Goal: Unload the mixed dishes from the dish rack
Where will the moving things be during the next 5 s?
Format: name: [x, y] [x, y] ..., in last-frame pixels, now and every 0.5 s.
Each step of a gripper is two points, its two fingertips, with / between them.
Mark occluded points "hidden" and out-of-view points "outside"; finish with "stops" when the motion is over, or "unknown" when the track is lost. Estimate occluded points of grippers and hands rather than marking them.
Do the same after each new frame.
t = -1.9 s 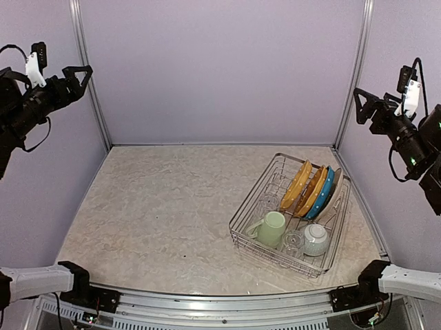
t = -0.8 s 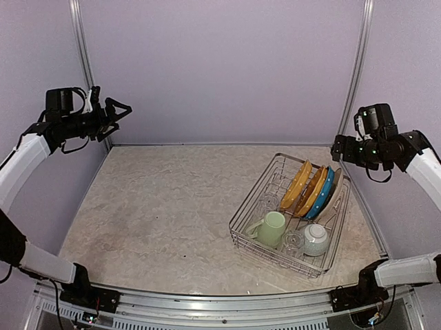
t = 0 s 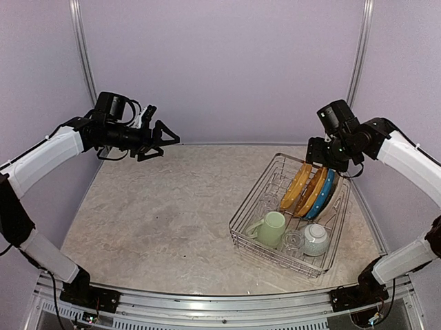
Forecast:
yellow polka-dot plate: [296, 186] [296, 186] [296, 186] [296, 186] [295, 186] [294, 186] [296, 178] [298, 166] [279, 147] [229, 139] [213, 141]
robot's left gripper: [163, 152]/[179, 141] [166, 155]/[182, 143] [166, 155]/[182, 143] [166, 156]/[182, 144] [166, 155]/[182, 144] [167, 158]/[183, 146] [167, 160]/[184, 148] [167, 161]/[184, 150] [162, 157]/[181, 146] [178, 155]/[187, 140] [180, 160]/[186, 146]
robot's right gripper: [307, 157]/[329, 163] [288, 162]/[309, 170] [296, 165]/[314, 173] [299, 170]/[310, 175] [302, 172]/[311, 176] [304, 173]/[309, 175] [313, 162]/[318, 163] [312, 149]/[318, 150] [293, 134]/[299, 135] [246, 128]/[250, 130] [232, 131]/[235, 134]

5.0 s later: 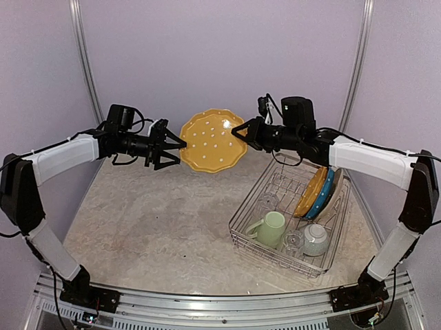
yellow polka-dot plate: [214, 141] [211, 144] [209, 148] [201, 152] [180, 156] [156, 165] [150, 171] [152, 174] stops
robot's left gripper: [180, 160]/[186, 146] [184, 157]/[186, 151] [186, 160]/[187, 157] [181, 164]/[183, 160] [155, 167]/[157, 163] [134, 175]/[135, 171] [136, 182]/[137, 179] [133, 184]/[137, 172] [127, 180]/[134, 165] [144, 156]/[157, 143] [152, 156]/[167, 145]
robot's right gripper: [232, 131]/[235, 134] [227, 137]/[230, 140] [228, 141]/[230, 143] [222, 134]/[237, 146] [240, 138]/[262, 147] [268, 127]/[293, 134] [274, 137]/[300, 142] [278, 141]/[305, 146] [281, 144]/[308, 149] [293, 154]/[322, 158] [321, 162]/[351, 167]

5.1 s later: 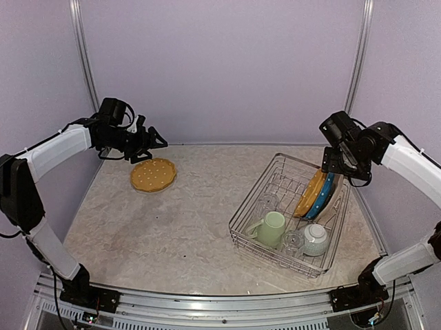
cream plate with bird pattern: [328, 195] [328, 195] [328, 195] [328, 196] [330, 193] [337, 182] [356, 158] [318, 149] [262, 146] [230, 147] [219, 149]
robot's left gripper: [152, 156]/[167, 145] [153, 156]/[168, 145] [154, 157]/[168, 145] [155, 157]/[169, 145] [155, 157]/[168, 145] [155, 157]/[168, 145] [155, 157]/[168, 145] [163, 156]/[174, 141] [190, 159]/[193, 142] [196, 164]/[197, 147] [197, 164]/[198, 160]
robot's right gripper: [329, 164]/[357, 170] [340, 175]/[357, 181] [335, 182]/[345, 186] [336, 187]/[342, 190] [341, 184]/[345, 186] [351, 171]/[355, 173] [374, 157]/[378, 158] [350, 118]/[353, 120] [276, 141]/[278, 143] [240, 142]/[242, 144] [231, 145]/[233, 148]

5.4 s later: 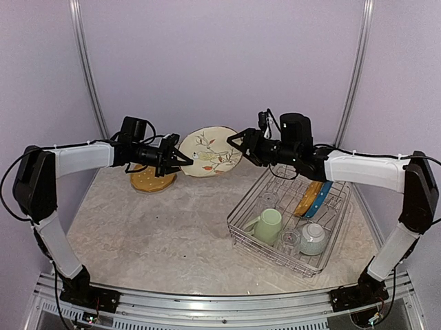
cream plate with bird pattern: [210, 151] [180, 151] [148, 157] [150, 167] [152, 170] stops
robot's left gripper: [191, 165]/[192, 162] [158, 163]/[158, 160] [138, 170]/[138, 168] [139, 177]/[140, 175] [140, 180]/[141, 177] [136, 183]/[142, 171] [131, 184]/[140, 168] [123, 174]/[135, 154] [134, 159]/[149, 140] stops
robot's right gripper: [228, 140]/[238, 149] [245, 130]/[261, 143] [261, 128]/[277, 141] [273, 125]/[289, 139] [275, 127]/[292, 140] [277, 131]/[294, 144] [280, 131]/[296, 144] [289, 143]/[309, 154] [324, 161]/[345, 171] [330, 173]/[344, 180] [329, 174]/[338, 179]

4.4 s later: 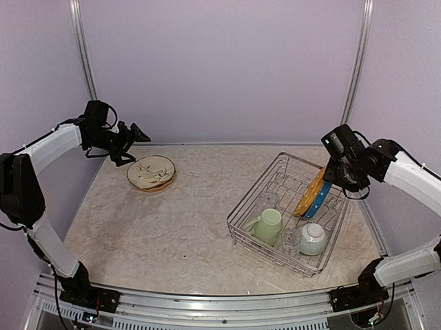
blue polka-dot plate: [320, 192] [320, 192] [320, 192] [320, 192] [321, 192] [327, 186] [343, 173] [345, 156] [296, 147] [254, 151] [232, 158]
robot's left gripper: [136, 159]/[150, 140] [137, 159]/[151, 140] [137, 159]/[151, 140] [138, 159]/[151, 140] [138, 159]/[152, 140] [138, 160]/[152, 141] [139, 160]/[152, 141] [144, 160]/[158, 141] [177, 156]/[183, 138] [196, 167]/[200, 150] [203, 173]/[207, 163]
robot's right gripper: [330, 173]/[345, 179] [329, 174]/[338, 179] [330, 174]/[337, 178] [324, 178]/[333, 182] [329, 180]/[334, 182] [337, 172]/[343, 175] [362, 159]/[368, 162] [369, 145]/[375, 149] [312, 130]/[316, 133] [268, 137]/[270, 140] [247, 147]/[249, 149]

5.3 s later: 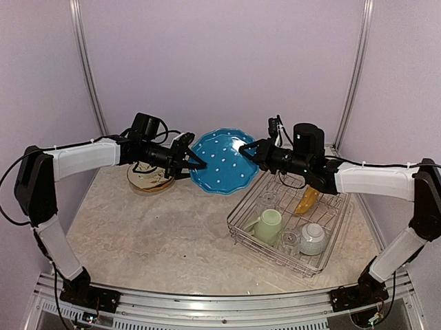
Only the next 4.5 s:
blue polka-dot plate: [224, 161] [217, 159] [188, 155] [153, 157] [149, 166] [148, 168] stops
robot's left gripper: [202, 173]/[205, 166] [200, 169]/[201, 165] [175, 164]/[176, 160] [134, 168]/[136, 164] [133, 172]/[135, 168] [133, 175]/[137, 168] [127, 178]/[136, 164] [124, 178]/[138, 161] [119, 156]/[135, 138] [129, 144]/[144, 128]
robot's right gripper: [239, 149]/[242, 152] [238, 148]/[242, 153] [254, 133]/[270, 145] [269, 131]/[287, 143] [275, 132]/[293, 144] [277, 133]/[296, 145] [278, 133]/[296, 145] [279, 136]/[298, 147] [286, 146]/[311, 157] [304, 139]/[332, 148]

